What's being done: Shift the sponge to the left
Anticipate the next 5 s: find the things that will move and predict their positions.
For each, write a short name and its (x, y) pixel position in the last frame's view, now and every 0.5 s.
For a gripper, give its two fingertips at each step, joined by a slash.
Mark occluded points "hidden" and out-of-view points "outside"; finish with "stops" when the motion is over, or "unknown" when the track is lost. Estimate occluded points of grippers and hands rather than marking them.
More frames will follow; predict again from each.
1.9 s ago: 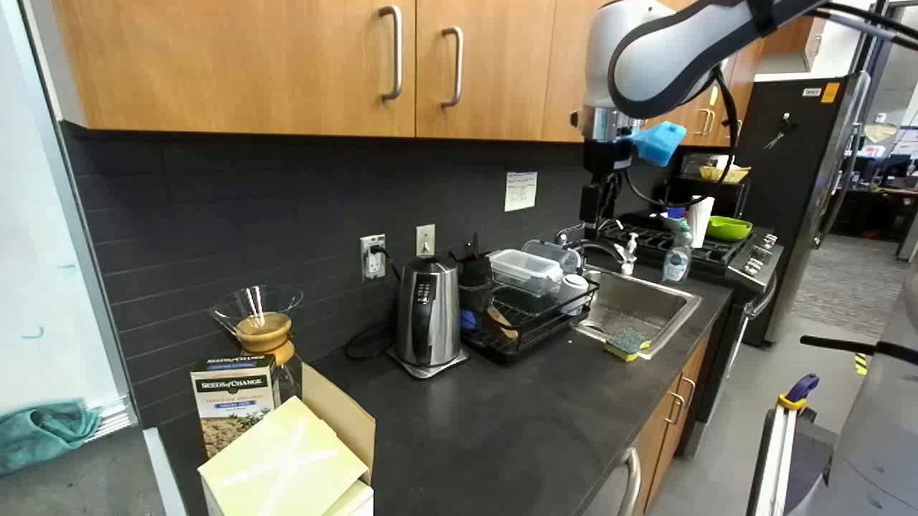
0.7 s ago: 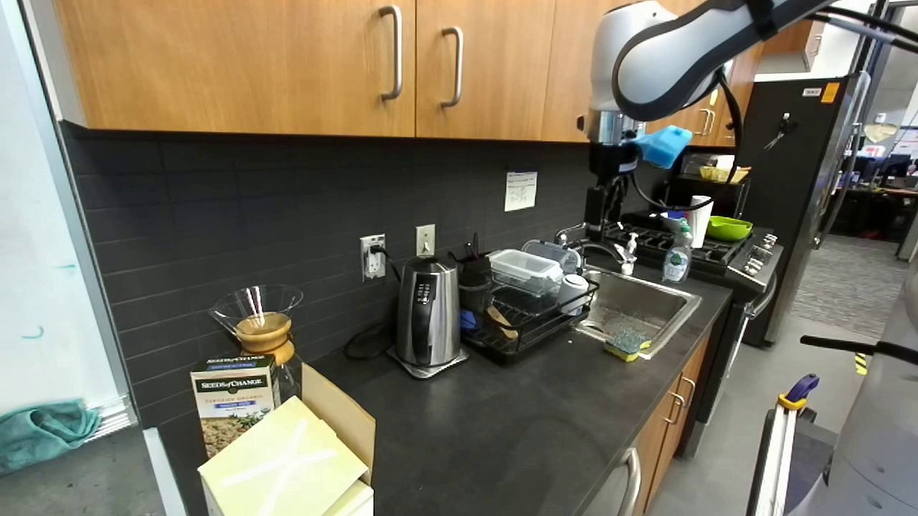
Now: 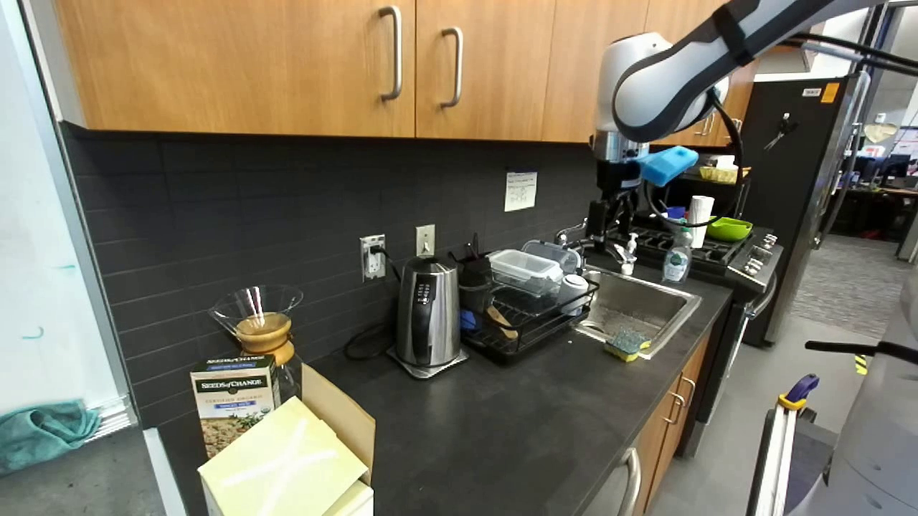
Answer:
gripper: (622, 235)/(601, 251) (630, 242)/(605, 255) (634, 240)/(611, 251) (634, 237)/(616, 247) (640, 247)/(625, 257) (639, 264)/(622, 275) (621, 283)/(603, 294) (614, 298)/(592, 309) (620, 307)/(593, 314) (631, 313)/(599, 315) (629, 317)/(594, 316)

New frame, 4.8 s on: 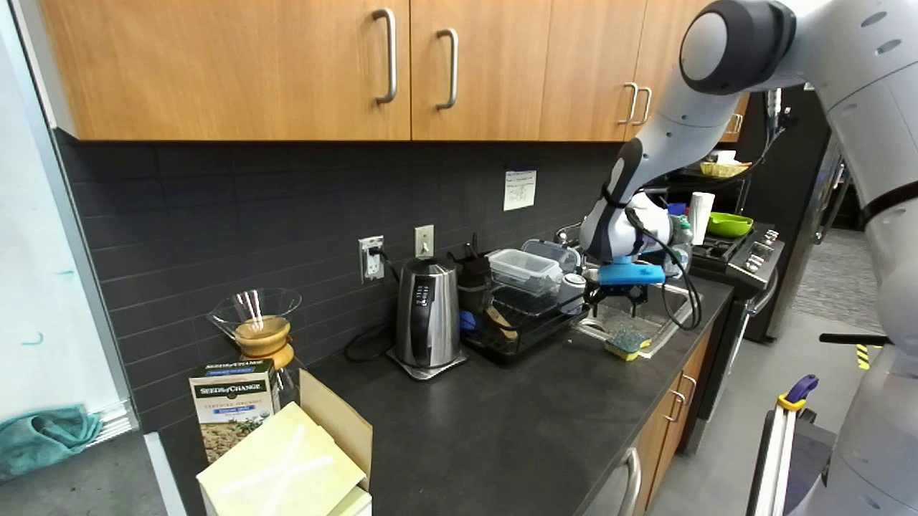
gripper: (631, 315)/(597, 315) (628, 320)/(592, 318) (629, 321)/(593, 319) (632, 320)/(595, 318) (680, 333)/(641, 332) (675, 332)/(637, 332) (675, 332)/(637, 332) (675, 333)/(637, 333) (674, 338)/(636, 338) (656, 334)/(619, 334) (660, 331)/(623, 329)

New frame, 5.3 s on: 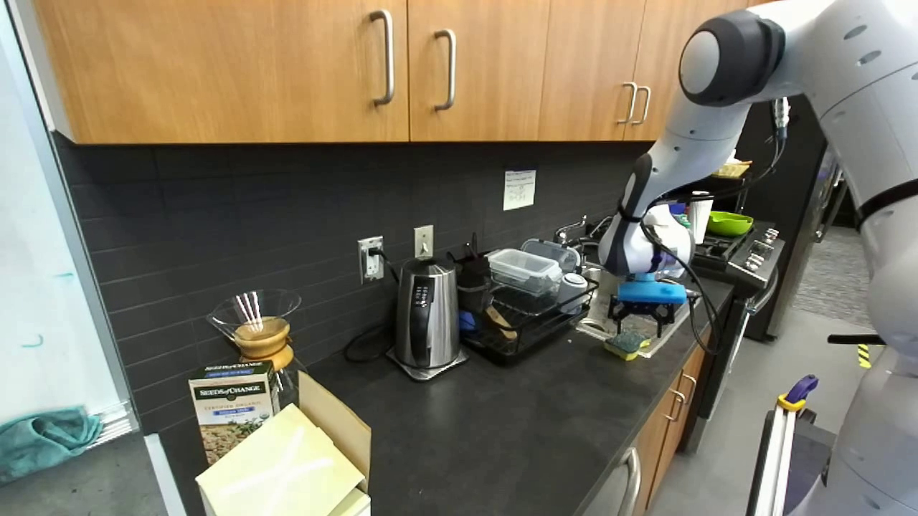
green and yellow sponge: (625, 344) (625, 344) (625, 344) (625, 344) (627, 344) (629, 345) (631, 345) (633, 354) (635, 363) (628, 374) (607, 381)
gripper: (658, 334)/(621, 332) (646, 337)/(610, 333) (642, 344)/(606, 341) (643, 349)/(608, 346) (631, 350)/(614, 348) (627, 350)/(619, 349) (637, 352)/(629, 352) (635, 354)/(628, 354) (640, 367)/(633, 368) (636, 381)/(628, 382) (609, 384)/(601, 385)

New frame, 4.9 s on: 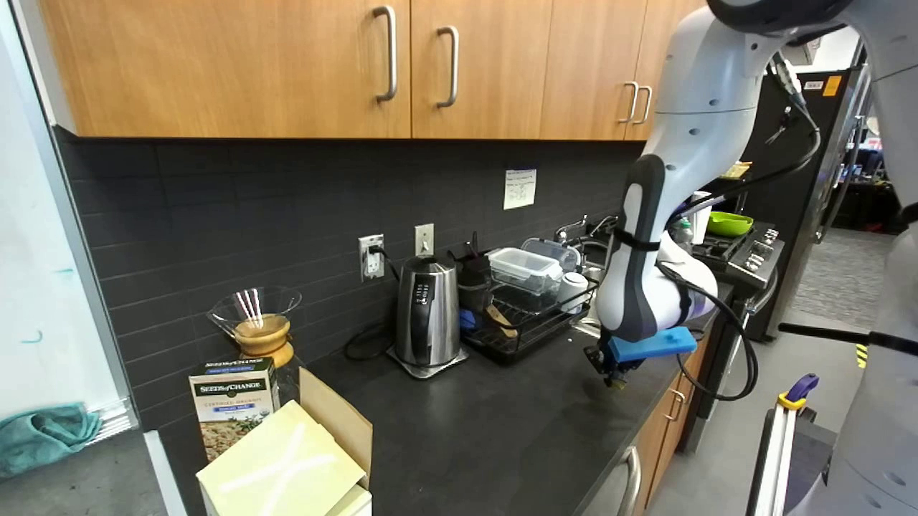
green and yellow sponge: (612, 378) (591, 388) (569, 404) (555, 439) (537, 466) (530, 475) (524, 466) (515, 455) (504, 451) (493, 448) (482, 446)
gripper: (616, 383)/(608, 384) (590, 392)/(582, 393) (571, 410)/(564, 413) (556, 447)/(548, 451) (538, 474)/(530, 479) (530, 481)/(521, 486) (528, 472)/(519, 478) (527, 461)/(517, 466) (517, 457)/(508, 462) (503, 455)/(493, 459) (492, 454)/(482, 458)

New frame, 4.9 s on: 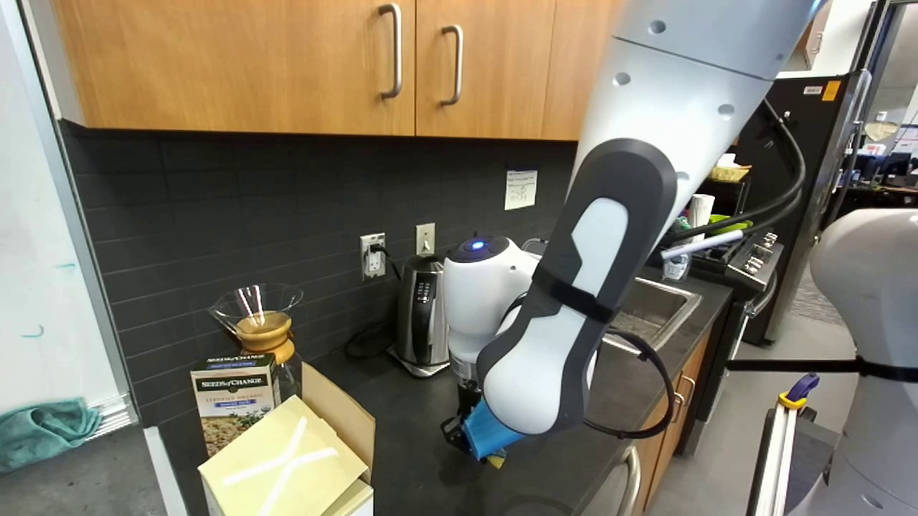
green and yellow sponge: (483, 446) (470, 449) (457, 452) (446, 456) (436, 462) stops
gripper: (493, 453)/(484, 458) (482, 457)/(472, 462) (468, 460)/(458, 465) (457, 464)/(447, 468) (446, 472)/(435, 476) (437, 468)/(426, 472) (442, 463)/(419, 471) (454, 454)/(404, 472) (460, 448)/(406, 469) (487, 433)/(435, 457) (529, 409)/(481, 437)

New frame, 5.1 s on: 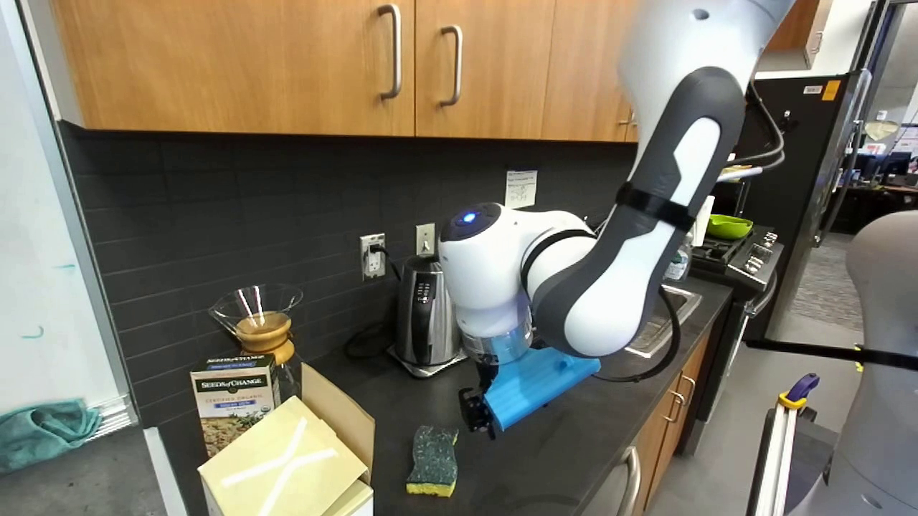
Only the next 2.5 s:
gripper: (540, 403)/(493, 432) (580, 381)/(538, 413) (607, 361)/(569, 394) (621, 345)/(585, 378) (630, 328)/(594, 360) (634, 311)/(599, 341)

